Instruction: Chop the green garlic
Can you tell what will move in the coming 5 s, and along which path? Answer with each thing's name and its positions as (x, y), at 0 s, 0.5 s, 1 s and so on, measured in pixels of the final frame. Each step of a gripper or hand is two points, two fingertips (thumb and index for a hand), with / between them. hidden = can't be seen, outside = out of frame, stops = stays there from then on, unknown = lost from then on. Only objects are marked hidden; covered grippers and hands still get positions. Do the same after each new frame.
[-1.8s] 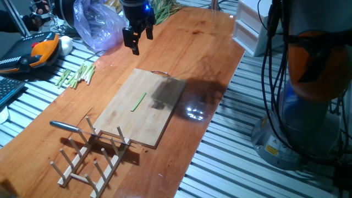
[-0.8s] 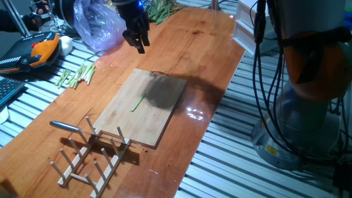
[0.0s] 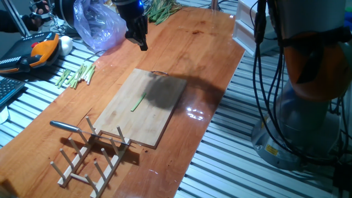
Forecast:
human hand: (40, 11)/(46, 6) (33, 11)/(39, 6) outside outside outside outside outside outside outside outside outside
gripper: (144, 50)/(144, 50) (144, 50)/(144, 50) (143, 50)/(143, 50) (144, 50)/(144, 50) (132, 47)/(132, 47) (129, 63)/(129, 63) (120, 73)/(120, 73) (111, 82)/(111, 82) (103, 89)/(103, 89) (93, 106)/(94, 105) (88, 114)/(90, 111)

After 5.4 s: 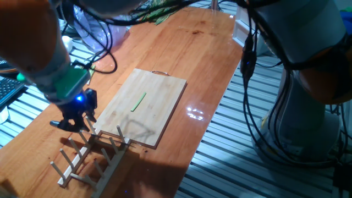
steel cleaver: (91, 134) (91, 134) (91, 134) (91, 134) (92, 134) (93, 131) (93, 124) (94, 111) (96, 94) (112, 93) (124, 92)
gripper: (86, 127)/(92, 119) (86, 134)/(92, 126) (89, 135)/(94, 127) (92, 137)/(97, 129) (94, 136)/(97, 131) (95, 133)/(96, 132) (92, 121)/(92, 120) (91, 110)/(92, 109) (95, 93)/(95, 93) (109, 91)/(110, 91) (122, 92)/(122, 91)

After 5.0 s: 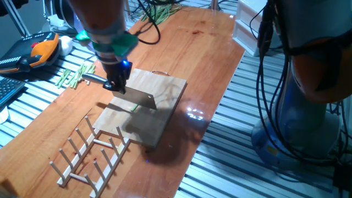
steel cleaver: (124, 92) (128, 95) (131, 99) (133, 102) (134, 103) (133, 101) (131, 98) (133, 101) (129, 103) (129, 95) (131, 99)
gripper: (122, 92)/(122, 91) (125, 94)/(125, 94) (129, 98)/(129, 98) (132, 101)/(133, 100) (133, 104)/(133, 103) (127, 100)/(128, 99) (130, 99)/(130, 99) (132, 102)/(133, 101) (128, 104)/(128, 104) (128, 97)/(129, 96) (130, 101)/(130, 100)

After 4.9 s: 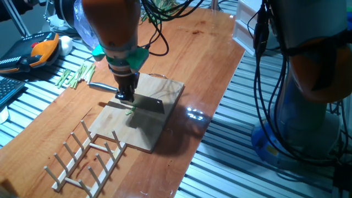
steel cleaver: (131, 98) (130, 100) (130, 99) (130, 99) (130, 98) (125, 97) (124, 97) (124, 97) (124, 96) (126, 95) (128, 95)
gripper: (130, 100)/(130, 100) (129, 102)/(130, 102) (126, 97)/(127, 96) (129, 98)/(129, 97) (129, 100)/(129, 100) (123, 99)/(123, 98) (127, 97)/(127, 97) (125, 100)/(126, 100) (123, 96)/(123, 95) (128, 97)/(128, 96) (129, 95)/(129, 94)

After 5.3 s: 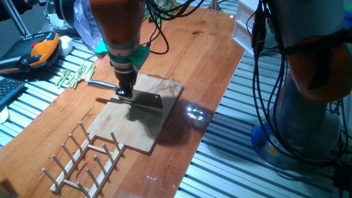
steel cleaver: (129, 95) (127, 93) (125, 92) (120, 93) (120, 93) (125, 92) (124, 93) (125, 93) (126, 94) (123, 92) (124, 92)
green garlic stalk: (130, 107) (130, 107) (129, 107) (126, 108) (125, 108) stops
wooden peg rack: (85, 166) (84, 166) (84, 167) (83, 169) (82, 170) (82, 170) (82, 170) (82, 170) (82, 170) (81, 173) (81, 173)
gripper: (128, 97)/(128, 97) (122, 94)/(122, 93) (125, 94)/(125, 94) (122, 98)/(122, 97) (118, 94)/(118, 94) (123, 95)/(123, 95) (123, 96)/(123, 96) (123, 96)/(123, 96) (126, 98)/(126, 97) (120, 98)/(121, 97) (122, 96)/(122, 96)

